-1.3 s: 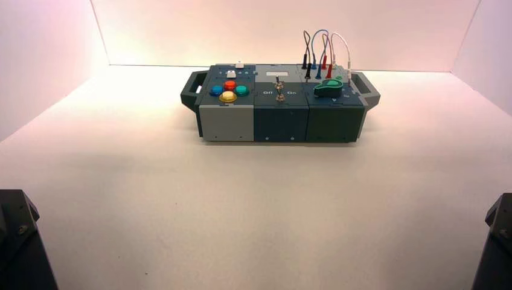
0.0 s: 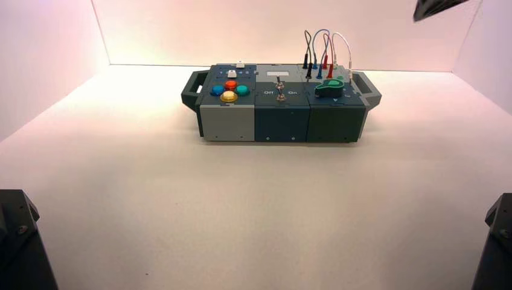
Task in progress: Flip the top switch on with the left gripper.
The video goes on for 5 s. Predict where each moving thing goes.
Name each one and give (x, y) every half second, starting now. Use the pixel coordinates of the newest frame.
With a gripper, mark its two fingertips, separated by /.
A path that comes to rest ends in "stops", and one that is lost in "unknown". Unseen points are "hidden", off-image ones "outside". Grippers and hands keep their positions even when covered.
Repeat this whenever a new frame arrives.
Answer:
robot's left gripper: outside (181, 4)/(181, 4) (229, 39)/(229, 39) (252, 53)/(252, 53) (262, 65)/(262, 65) (270, 78)/(270, 78) (277, 75)/(277, 75) (301, 73)/(301, 73) (304, 73)/(304, 73) (296, 57)/(296, 57) (260, 39)/(261, 39)
robot's right gripper: (428, 9)/(429, 9) (393, 41)/(394, 41) (376, 60)/(377, 60) (369, 73)/(369, 73) (356, 82)/(357, 82) (354, 81)/(354, 81) (353, 81)/(353, 81) (352, 81)/(352, 81) (352, 80)/(352, 80) (356, 77)/(356, 77) (363, 63)/(364, 63)

